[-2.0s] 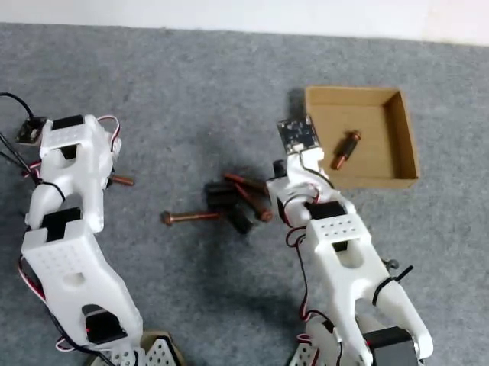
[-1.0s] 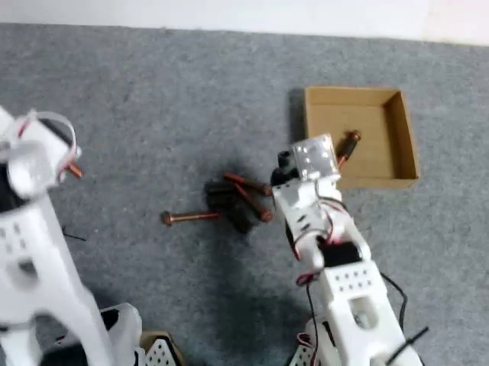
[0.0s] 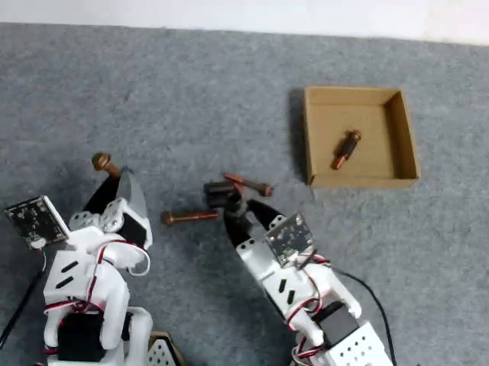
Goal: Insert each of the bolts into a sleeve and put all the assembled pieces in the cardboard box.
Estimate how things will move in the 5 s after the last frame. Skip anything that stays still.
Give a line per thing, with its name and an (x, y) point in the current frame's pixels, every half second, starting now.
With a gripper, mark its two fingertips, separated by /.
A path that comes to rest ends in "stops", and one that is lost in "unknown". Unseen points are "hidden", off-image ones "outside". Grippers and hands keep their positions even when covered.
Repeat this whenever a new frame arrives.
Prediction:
copper bolt: (119, 176) (158, 175) (197, 173) (215, 176) (216, 185) (229, 201) (234, 211) (235, 213) (248, 205) (275, 185) (306, 162)
black sleeve: (236, 205) (235, 206) (235, 207) (235, 207) (235, 210) (235, 210) (235, 211) (235, 211) (246, 203) (274, 183) (306, 160)
left gripper: (116, 172)/(127, 168) (154, 171)/(166, 167) (191, 169)/(205, 166) (209, 171)/(222, 169) (209, 180)/(222, 178) (222, 191)/(234, 191) (217, 200)/(261, 208) (184, 178)/(226, 167) (168, 170)/(181, 166) (158, 172)/(164, 171) (149, 175)/(155, 175)
right gripper: (227, 211)/(248, 202) (226, 212)/(247, 202) (226, 213)/(246, 203) (225, 214)/(246, 203) (225, 217)/(245, 204) (225, 217)/(245, 205) (225, 215)/(245, 204) (225, 214)/(245, 203) (232, 209)/(254, 197) (261, 190)/(282, 181) (295, 166)/(314, 162)

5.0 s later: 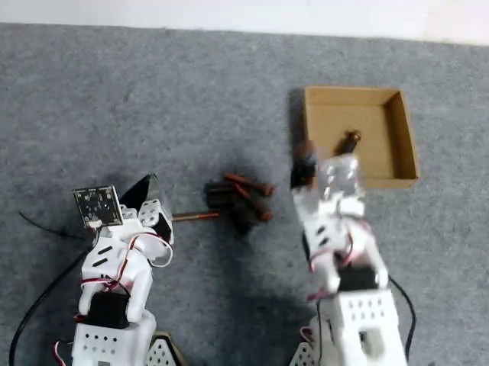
copper bolt: (306, 162) (327, 125) (340, 138) (345, 148) hidden (347, 149) stops
black sleeve: (306, 160) (326, 124) hidden hidden hidden (349, 143) stops
assembled bolt and sleeve: (346, 149) hidden hidden hidden hidden (357, 156) stops
left gripper: (149, 175)/(155, 175) (149, 175)/(155, 175) (149, 175)/(155, 175) (149, 175)/(155, 175) (146, 175)/(152, 175) (129, 175)/(135, 174) (115, 174)/(120, 172) stops
right gripper: (295, 166)/(314, 162) (319, 130)/(336, 129) (330, 140)/(349, 142) (321, 140)/(348, 142) (293, 143)/(323, 140) (238, 172)/(263, 161) (208, 210)/(229, 192) (207, 216)/(227, 195) (210, 214)/(225, 194) (209, 210)/(222, 192) (212, 208)/(223, 195)

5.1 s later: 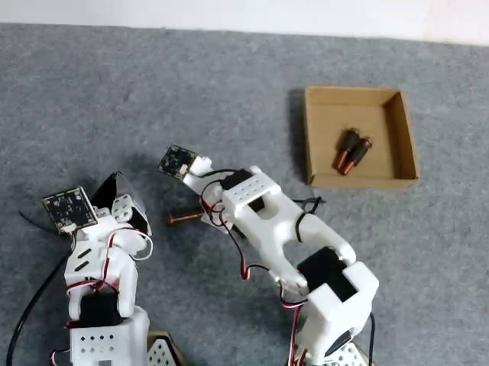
left gripper: (115, 173)/(120, 172) (115, 173)/(120, 172) (115, 173)/(120, 172) (115, 173)/(120, 172) (115, 173)/(120, 172) (115, 173)/(120, 172) (122, 177)/(128, 176) (139, 186)/(148, 187) (156, 194)/(168, 198) (168, 201)/(181, 206) (172, 203)/(184, 211)
right gripper: (213, 208)/(223, 196) (217, 201)/(229, 189) (228, 199)/(241, 188) (272, 196)/(287, 189) (298, 197)/(314, 194) (298, 201)/(314, 197) (302, 198)/(318, 195) stops

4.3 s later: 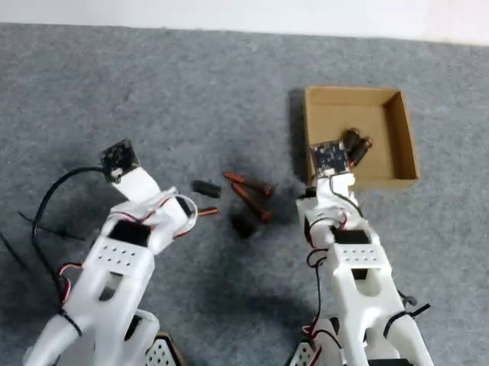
copper bolt: (191, 216) (190, 215) (190, 214) (189, 213) (185, 213) (174, 213) (165, 203) (171, 190) (183, 183) (196, 175) (207, 172)
black sleeve: (312, 197) (312, 197) (312, 197) (312, 197) (312, 197) (312, 197) (313, 198) (300, 202) (278, 206) (256, 211) (238, 220)
left gripper: (167, 200)/(180, 204) (171, 202)/(183, 209) (175, 205)/(186, 214) (178, 207)/(188, 217) (177, 206)/(184, 212) (167, 205)/(174, 208) (160, 197)/(169, 194) (167, 186)/(177, 181) (178, 178)/(190, 173) (190, 170)/(203, 165) (201, 168)/(214, 163)
right gripper: (304, 199)/(321, 195) (304, 199)/(321, 195) (304, 199)/(321, 195) (304, 199)/(321, 195) (304, 199)/(321, 195) (304, 199)/(321, 195) (303, 199)/(321, 196) (289, 202)/(308, 197) (266, 206)/(285, 198) (242, 210)/(262, 200) (225, 217)/(244, 205)

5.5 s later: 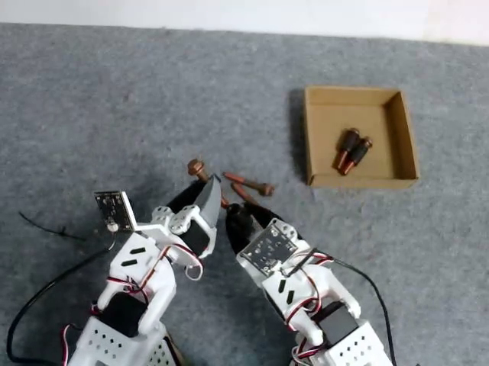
copper bolt: (209, 184) (212, 181) (218, 188) (219, 189) (223, 192) (230, 202) (242, 215) (257, 216) (277, 201) (296, 182) (316, 163)
black sleeve: (240, 217) (241, 217) (246, 217) (245, 217) (243, 218) (243, 219) (245, 217) (255, 212) (275, 197) (295, 179) (314, 161)
left gripper: (203, 179)/(215, 175) (205, 176)/(217, 172) (212, 185)/(224, 179) (212, 185)/(225, 180) (216, 188)/(228, 183) (222, 195)/(234, 192) (227, 201)/(249, 198) (199, 187)/(233, 180) (158, 170)/(185, 155) (152, 166)/(170, 157) (145, 163)/(154, 160)
right gripper: (228, 215)/(247, 203) (228, 215)/(248, 203) (231, 214)/(251, 202) (232, 215)/(252, 202) (230, 216)/(249, 204) (230, 216)/(249, 204) (232, 214)/(252, 203) (241, 208)/(261, 196) (261, 194)/(281, 183) (282, 177)/(302, 169) (303, 159)/(323, 156)

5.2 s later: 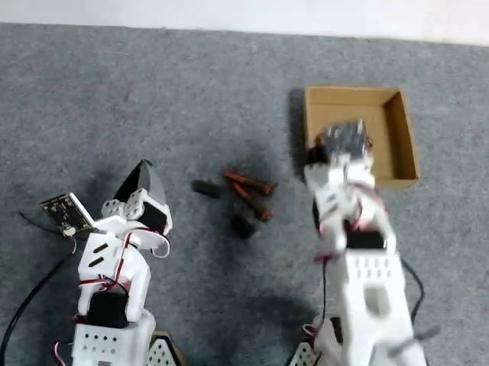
copper bolt: (324, 156) (338, 140) (336, 151) (340, 155) (343, 159) stops
black sleeve: (322, 153) hidden hidden hidden (345, 153) stops
assembled bolt and sleeve: (357, 156) hidden hidden hidden (375, 165) stops
left gripper: (142, 162)/(148, 161) (142, 162)/(148, 161) (144, 162)/(151, 161) (144, 162)/(151, 161) (144, 162)/(151, 161) (128, 156)/(135, 156) stops
right gripper: (311, 153)/(331, 150) (330, 143)/(348, 143) (324, 154)/(349, 156) (290, 157)/(313, 158) (256, 161)/(277, 160) (225, 226)/(246, 210) (220, 237)/(243, 217) (219, 239)/(242, 218) (223, 241)/(246, 221) (230, 236)/(249, 220) (235, 231)/(250, 219)

